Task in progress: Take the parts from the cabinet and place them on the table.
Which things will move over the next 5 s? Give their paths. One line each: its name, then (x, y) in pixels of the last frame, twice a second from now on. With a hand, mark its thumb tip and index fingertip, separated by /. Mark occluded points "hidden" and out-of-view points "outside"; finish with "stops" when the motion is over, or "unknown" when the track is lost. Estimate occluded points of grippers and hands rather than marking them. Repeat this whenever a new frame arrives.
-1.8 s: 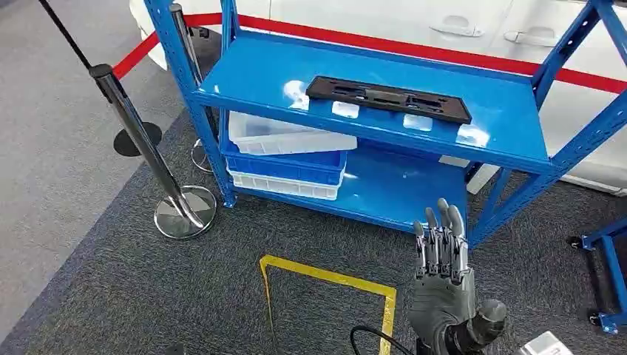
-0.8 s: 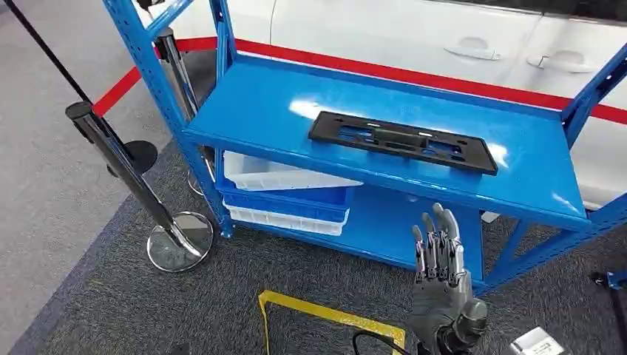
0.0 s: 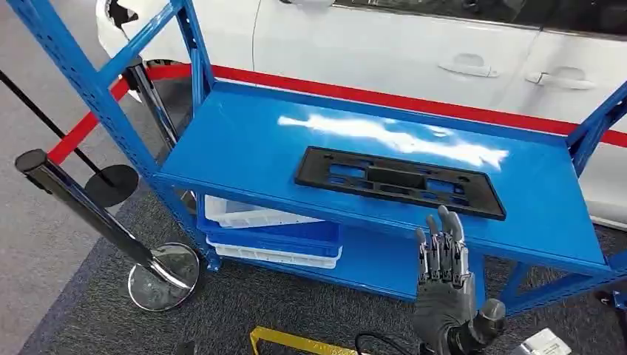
black license plate bracket: (399, 181) (390, 185) (396, 187) (398, 188) (398, 190) (402, 191) (407, 193) (404, 195) (396, 202) (380, 205) (357, 203)
right robot hand: (495, 307)/(454, 213) (454, 279)/(429, 203) (317, 287)/(320, 174) (234, 273)/(255, 161) (251, 260)/(269, 165) (317, 241)/(335, 169) (384, 222)/(400, 173) (422, 221)/(432, 181) (428, 223)/(437, 201) (418, 228)/(425, 202) (424, 242)/(436, 195)

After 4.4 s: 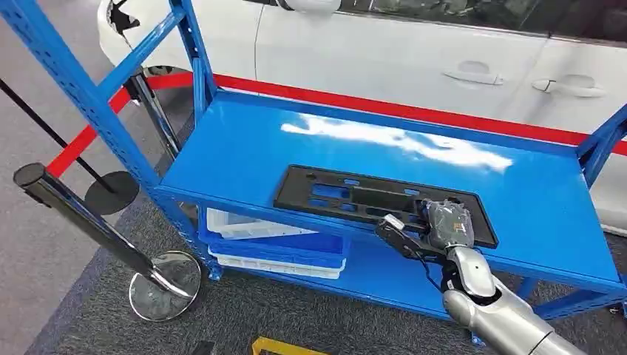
black license plate bracket: (385, 205) (361, 203) (338, 202) (281, 230) (244, 244) (237, 237) (227, 233) (206, 228) (174, 223) (169, 224) (168, 221)
right robot hand: (416, 226)/(423, 203) (423, 239)/(434, 196) (429, 253)/(444, 189) (415, 275)/(418, 216) (404, 291)/(397, 245) (402, 297)/(395, 252) (395, 299)/(385, 252) (363, 299)/(353, 249) (296, 299)/(290, 244) (288, 298)/(282, 243) (278, 296)/(272, 241)

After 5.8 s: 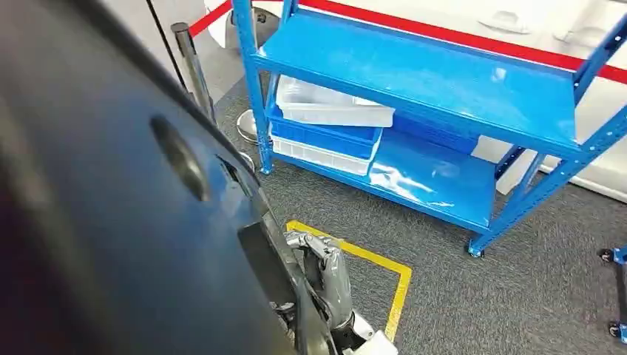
black license plate bracket: (171, 221) (167, 216) (152, 206) (152, 201) (152, 201) (152, 201) (157, 206) (171, 216) (171, 216) (179, 243) (173, 227)
right robot hand: (282, 296)/(277, 243) (281, 296)/(273, 243) (270, 296)/(263, 242) (274, 297)/(266, 243) (272, 297)/(265, 243) (282, 296)/(274, 242) (290, 296)/(282, 241) (294, 296)/(287, 244) (289, 296)/(281, 244) (280, 295)/(272, 243) (277, 295)/(269, 243)
human hand on the right: outside outside outside outside outside outside outside (254, 89)/(257, 94) (302, 88)/(303, 93) (366, 95)/(367, 102) (423, 110)/(422, 117)

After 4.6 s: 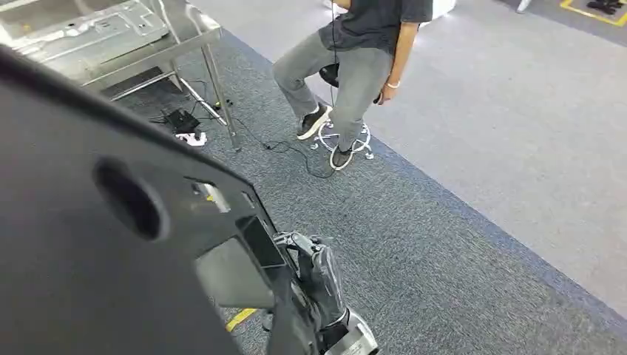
black license plate bracket: (181, 250) (171, 221) (176, 239) (178, 232) (187, 217) (170, 208) (171, 206) (331, 212) (435, 217) stops
right robot hand: (278, 295)/(270, 242) (276, 295)/(268, 243) (272, 296)/(265, 244) (272, 295)/(265, 243) (274, 294)/(267, 245) (274, 293)/(267, 246) (274, 290)/(268, 246) (274, 275)/(272, 244) (277, 262)/(277, 241) (281, 259)/(280, 245) (287, 258)/(284, 245)
human hand on the left: outside outside (479, 1)/(471, 4) (547, 5)/(537, 9) (590, 14)/(580, 20) (616, 29)/(606, 36) (623, 30)/(614, 37) outside outside outside outside
human hand on the right: (380, 97)/(380, 104) (434, 114)/(432, 121) (509, 146)/(505, 153) (559, 175)/(554, 181) (590, 196)/(584, 202) (605, 213)/(599, 218) (613, 218)/(607, 222) outside outside outside outside

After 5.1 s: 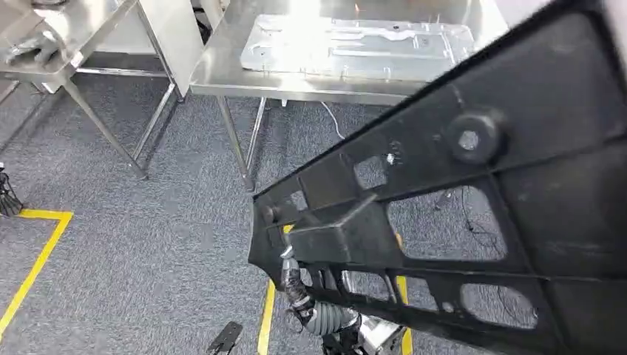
black license plate bracket: (433, 221) (431, 218) (432, 218) (430, 218) (429, 217) (430, 213) (433, 206) (433, 203) (371, 207) (209, 181) (346, 153)
right robot hand: (288, 258)/(285, 245) (287, 257)/(284, 245) (288, 256)/(285, 244) (288, 256)/(284, 245) (287, 256)/(283, 245) (288, 254)/(284, 244) (292, 252)/(289, 242) (294, 251)/(291, 240) (288, 242)/(282, 217) (303, 191)/(290, 143) (377, 171)/(367, 135)

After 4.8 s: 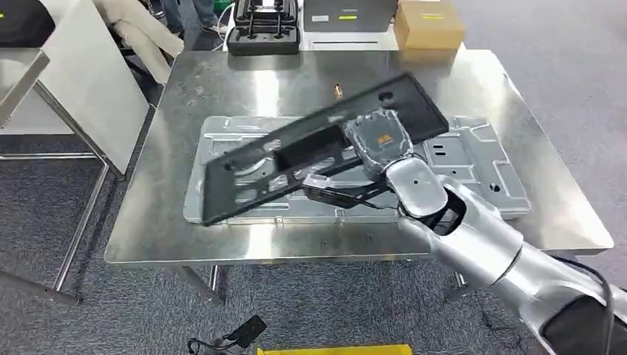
black license plate bracket: (323, 150) (380, 158) (388, 174) (389, 169) (390, 165) (365, 138) (369, 115) (369, 97) (363, 79) (354, 63) (354, 55)
right robot hand: (355, 167)/(344, 128) (410, 177)/(401, 144) (427, 186)/(426, 161) (412, 173)/(413, 120) (397, 160)/(401, 78) (394, 179)/(373, 89) (396, 227)/(367, 184) (391, 291)/(369, 283) (382, 346)/(372, 354) outside outside
human hand on the right: outside outside outside outside outside outside outside outside (608, 223)/(605, 231) (587, 214)/(586, 223) (581, 209)/(581, 219)

